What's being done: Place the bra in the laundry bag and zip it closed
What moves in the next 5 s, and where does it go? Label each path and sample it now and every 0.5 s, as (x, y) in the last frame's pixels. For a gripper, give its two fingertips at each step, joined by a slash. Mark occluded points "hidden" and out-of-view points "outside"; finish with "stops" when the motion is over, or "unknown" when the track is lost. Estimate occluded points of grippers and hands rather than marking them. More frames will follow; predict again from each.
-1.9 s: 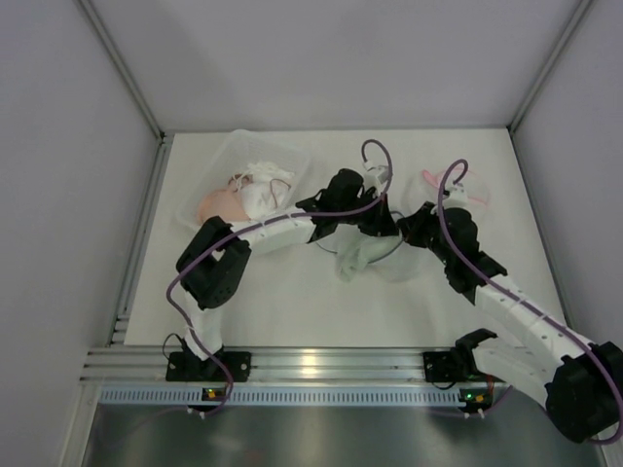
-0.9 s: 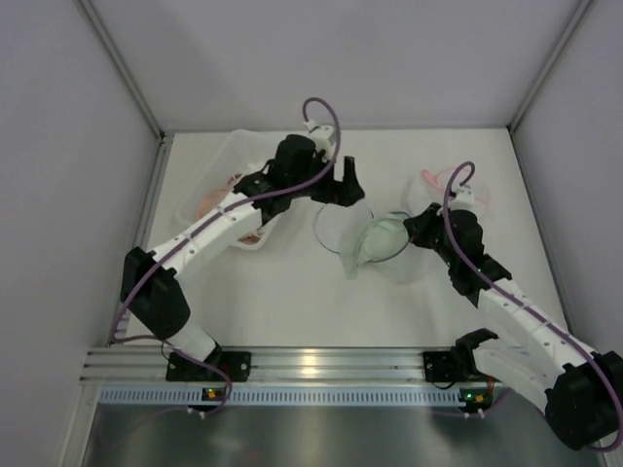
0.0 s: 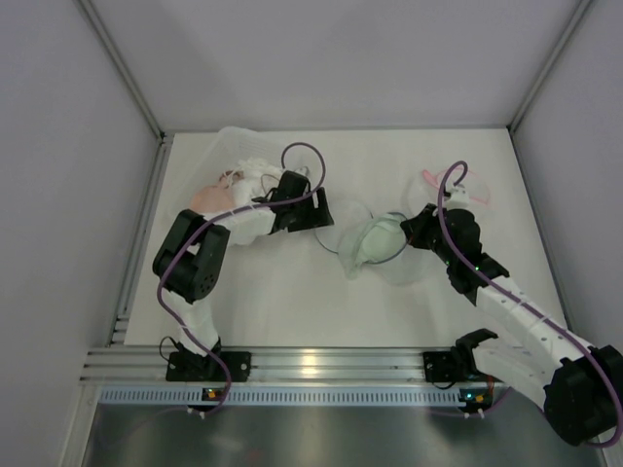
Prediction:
pale green bra: (375, 243) (375, 243) (365, 214) (356, 229) (345, 239) (339, 249) (339, 246) (336, 233) (341, 241) (338, 229) hidden
white mesh laundry bag with blue zipper: (371, 241) (372, 241) (358, 193) (344, 212) (330, 222) (325, 233) (325, 232) (319, 213) (333, 228) (339, 225) (350, 223)
robot's left gripper: (311, 227)/(333, 223) (321, 223)/(321, 223) (307, 148)/(307, 148) (300, 175)/(300, 175) (278, 198)/(278, 198) (265, 196)/(265, 196) (268, 194)/(268, 194) (257, 169)/(257, 169) (291, 182)/(291, 182) (290, 174)/(290, 174) (328, 198)/(328, 198)
robot's right gripper: (403, 223)/(403, 223) (405, 222)/(405, 222) (404, 225)/(404, 225) (381, 209)/(381, 209) (372, 253)/(372, 253) (368, 256)/(368, 256) (369, 237)/(369, 237) (371, 226)/(371, 226) (365, 226)/(365, 226) (366, 208)/(366, 208) (375, 210)/(375, 210)

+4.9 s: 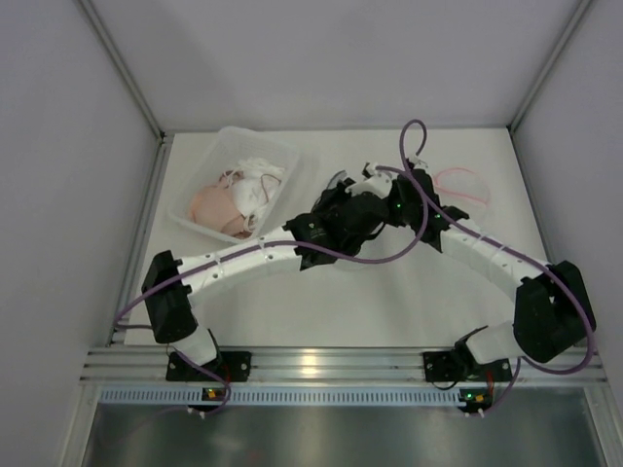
pale green bra: hidden hidden (354, 236) (354, 238) (354, 239) (354, 239) (361, 239) (365, 237) (363, 235) (335, 229) (327, 230)
white mesh laundry bag with blue zipper: (349, 222) (357, 230) (355, 232) (355, 234) (355, 237) (354, 237) (360, 238) (365, 239) (362, 234) (335, 228) (327, 230)
robot's left gripper: (325, 192)/(325, 192) (350, 211)/(364, 224) (289, 183)/(327, 187) (303, 210)/(331, 208) (304, 223)/(326, 221) (295, 220)/(313, 218) (319, 241)/(335, 243) (338, 226)/(349, 227) (343, 220)/(343, 220) (330, 202)/(330, 202) (331, 224)/(331, 224)
robot's right gripper: (373, 209)/(373, 209) (374, 210)/(374, 210) (380, 212)/(380, 212) (380, 216)/(380, 216) (380, 215)/(380, 215) (380, 215)/(380, 215) (380, 214)/(380, 214) (380, 217)/(380, 217) (383, 221)/(384, 222) (385, 213)/(406, 212) (367, 223)/(384, 210)

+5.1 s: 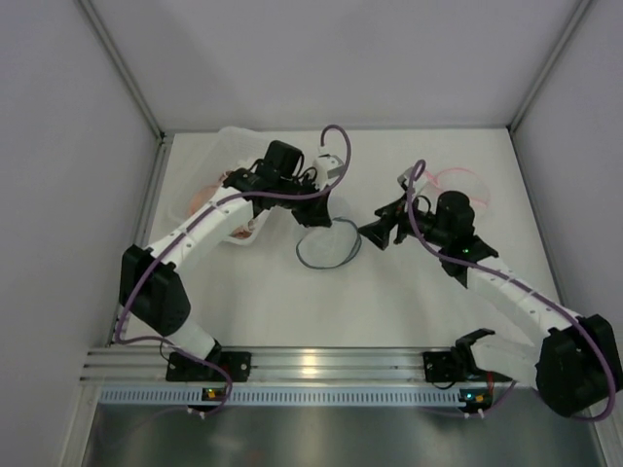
pale green bra: (327, 231) (327, 231) (326, 227) (326, 221) (327, 220) (327, 220) (331, 216) (334, 209) (328, 212) (322, 216) (324, 219)
white mesh laundry bag with blue zipper: (327, 232) (327, 232) (326, 228) (325, 221) (326, 220) (327, 220) (329, 216) (330, 209) (323, 212) (320, 217) (321, 219)
robot's left gripper: (331, 224)/(331, 224) (333, 228)/(333, 228) (332, 225)/(334, 228) (285, 190)/(315, 199) (293, 192)/(320, 192) (308, 190)/(326, 191) (322, 192)/(322, 192) (321, 176)/(321, 176) (323, 172)/(323, 172) (327, 175)/(327, 175) (327, 177)/(327, 177)
robot's right gripper: (358, 228)/(374, 212) (345, 234)/(358, 217) (345, 231)/(345, 231) (345, 232)/(345, 232) (345, 229)/(345, 229) (345, 229)/(345, 229) (345, 229)/(345, 229) (343, 230)/(360, 217) (335, 212)/(347, 205) (332, 217)/(339, 212) (330, 222)/(342, 218)

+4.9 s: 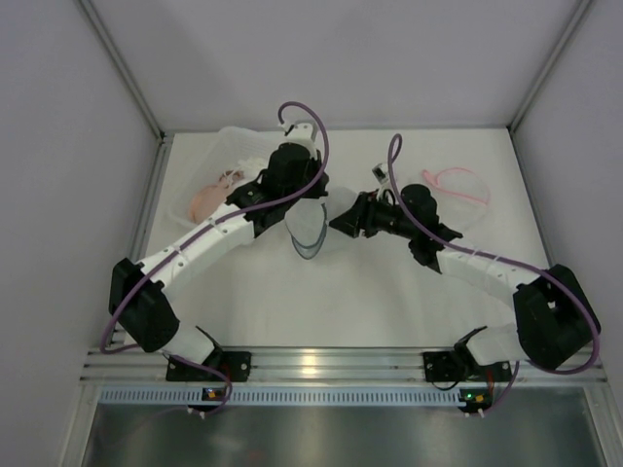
pale green bra: (324, 219) (326, 217) (322, 222) (322, 224) (318, 224) (313, 228) (315, 219) (322, 230) (319, 236) (320, 244) (328, 255)
white mesh laundry bag with blue zipper: (321, 220) (323, 216) (318, 220) (320, 223) (318, 222) (315, 222) (315, 211) (318, 219) (318, 234) (320, 244) (328, 255)
robot's left gripper: (327, 177)/(327, 177) (321, 175)/(321, 175) (318, 175)/(318, 175) (319, 177)/(319, 177) (315, 175)/(315, 175) (315, 178)/(315, 178) (317, 177)/(317, 177) (313, 182)/(319, 183) (291, 187)/(323, 201) (314, 216)/(334, 242) (326, 235)/(340, 258)
robot's right gripper: (330, 222)/(340, 219) (324, 224)/(338, 215) (323, 225)/(342, 215) (327, 218)/(348, 208) (322, 225)/(340, 221) (315, 225)/(333, 220) (331, 217)/(331, 217) (338, 217)/(338, 217) (340, 237)/(340, 237) (345, 247)/(345, 247) (354, 257)/(354, 257)

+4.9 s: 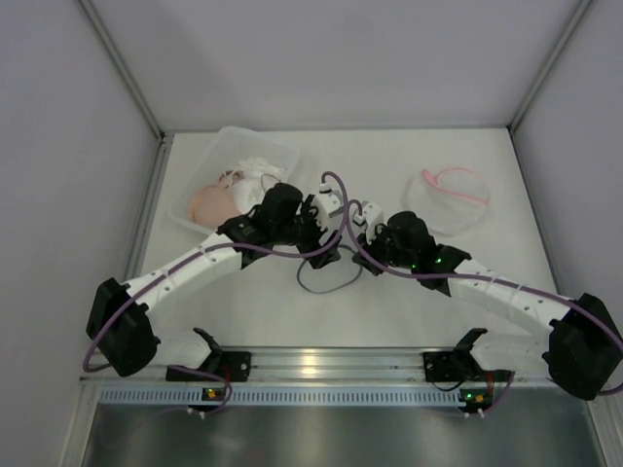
pale green bra: (328, 255) (328, 257) (331, 252) (330, 245) (330, 237) stops
white mesh laundry bag with blue zipper: (328, 255) (328, 257) (332, 252) (331, 246) (331, 239) stops
robot's left gripper: (325, 233)/(340, 257) (330, 236)/(344, 258) (343, 256)/(344, 257) (336, 244)/(337, 245) (337, 237)/(338, 237) stops
robot's right gripper: (353, 257)/(353, 257) (355, 265)/(355, 265) (356, 264)/(362, 258) (359, 235)/(374, 236) (350, 226)/(360, 232) (349, 224)/(352, 228) (351, 231)/(355, 235) (350, 224)/(355, 229) stops

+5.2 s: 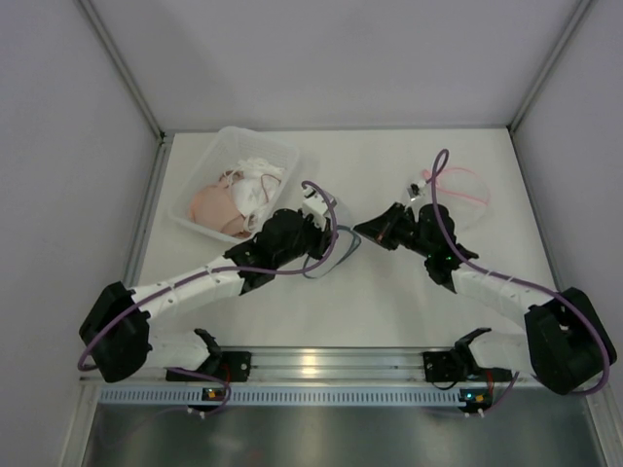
pale green bra: (327, 233) (324, 245) (322, 254) (325, 251) (331, 247) (334, 245) (347, 254) (351, 259) (356, 263) (361, 260) (366, 255)
white mesh laundry bag with blue zipper: (328, 235) (327, 248) (326, 257) (329, 253) (333, 249) (336, 246) (348, 255) (354, 259) (358, 263) (362, 260) (367, 256)
robot's left gripper: (336, 233)/(337, 234) (332, 231)/(333, 232) (324, 206)/(344, 226) (346, 218)/(364, 242) (354, 236)/(354, 236) (338, 223)/(338, 223) (331, 230)/(350, 247) (353, 193)/(377, 219) (368, 224)/(391, 246) (374, 236)/(374, 236) (351, 233)/(352, 233)
robot's right gripper: (356, 227)/(356, 227) (360, 233)/(360, 233) (365, 231)/(365, 231) (363, 230)/(363, 230) (365, 230)/(365, 230) (372, 225)/(372, 225) (378, 226)/(378, 226) (380, 221)/(380, 221) (382, 221)/(382, 221) (386, 222)/(386, 222) (393, 219)/(393, 219)

